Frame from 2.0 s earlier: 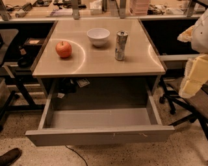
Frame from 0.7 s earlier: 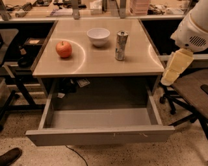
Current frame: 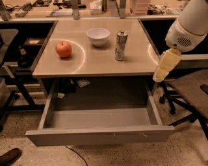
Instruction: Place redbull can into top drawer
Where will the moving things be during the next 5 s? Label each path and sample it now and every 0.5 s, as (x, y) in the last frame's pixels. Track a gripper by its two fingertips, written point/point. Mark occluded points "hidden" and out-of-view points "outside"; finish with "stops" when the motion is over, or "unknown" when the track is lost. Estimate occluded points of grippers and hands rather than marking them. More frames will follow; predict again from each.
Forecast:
silver redbull can: (121, 46) (121, 46) (121, 46) (121, 46) (121, 46) (121, 46) (121, 46) (120, 46) (119, 47) (117, 48) (117, 48)
robot gripper: (157, 80)/(167, 40) (149, 73)/(163, 38) (137, 63)/(155, 34) (126, 60)/(144, 34) (115, 56)/(132, 34) (114, 56)/(131, 35) (112, 55)/(129, 35) (112, 53)/(126, 36) (112, 51)/(122, 38) (112, 49)/(119, 41) (112, 48)/(118, 41)

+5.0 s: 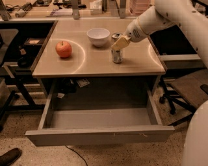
silver redbull can: (117, 48) (120, 48) (124, 50) (127, 54) (131, 58) (133, 69) (134, 77) (131, 88) (127, 95) (123, 100) (120, 104)
robot gripper: (112, 48)/(118, 41) (116, 48)/(121, 41) (119, 51)/(124, 43) (122, 55)/(128, 47) (125, 59)/(131, 51) (127, 69)/(133, 61) (128, 77)/(134, 68) (125, 87)/(131, 80) (121, 94)/(127, 87) (118, 99)/(123, 92) (115, 103)/(120, 97)

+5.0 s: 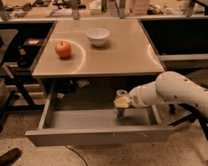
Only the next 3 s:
silver redbull can: (120, 104) (117, 105) (114, 105) (115, 105) stops
robot gripper: (115, 103)/(120, 97) (112, 105)/(117, 99) stops

